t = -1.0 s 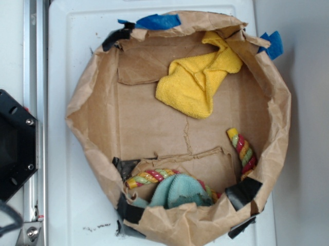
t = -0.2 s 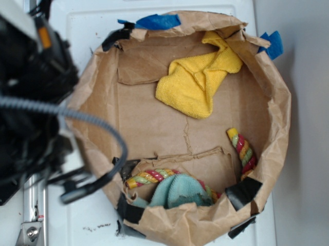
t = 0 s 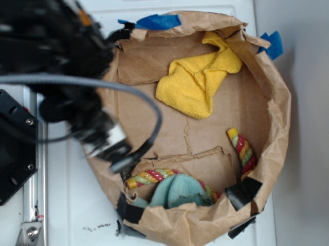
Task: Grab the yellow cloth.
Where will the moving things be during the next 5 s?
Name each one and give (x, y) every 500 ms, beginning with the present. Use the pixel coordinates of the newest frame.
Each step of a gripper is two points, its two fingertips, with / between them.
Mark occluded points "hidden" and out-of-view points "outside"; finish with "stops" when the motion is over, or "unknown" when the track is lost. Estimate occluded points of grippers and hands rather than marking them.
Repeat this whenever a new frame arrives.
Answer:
yellow cloth: (197, 78) (197, 78) (197, 78) (197, 78) (196, 79) (195, 80) (192, 81) (197, 77) (199, 75) (202, 75) (203, 75)
robot's right gripper: (91, 88)/(117, 146) (106, 87)/(134, 141) (142, 102)/(174, 146) (175, 107)/(203, 147) (209, 75)/(236, 111) (142, 117)/(166, 153) (140, 109)/(163, 145) (175, 90)/(202, 125) (153, 93)/(180, 126) (166, 103)/(180, 120) (168, 106)/(176, 116)

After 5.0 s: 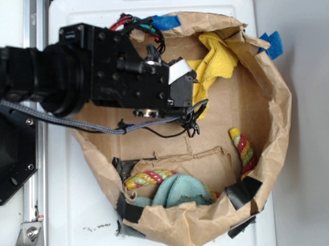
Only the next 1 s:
yellow cloth: (203, 75) (198, 73) (160, 101)
robot's right gripper: (168, 106)/(176, 116) (153, 109)/(162, 120) (124, 107)/(135, 121)

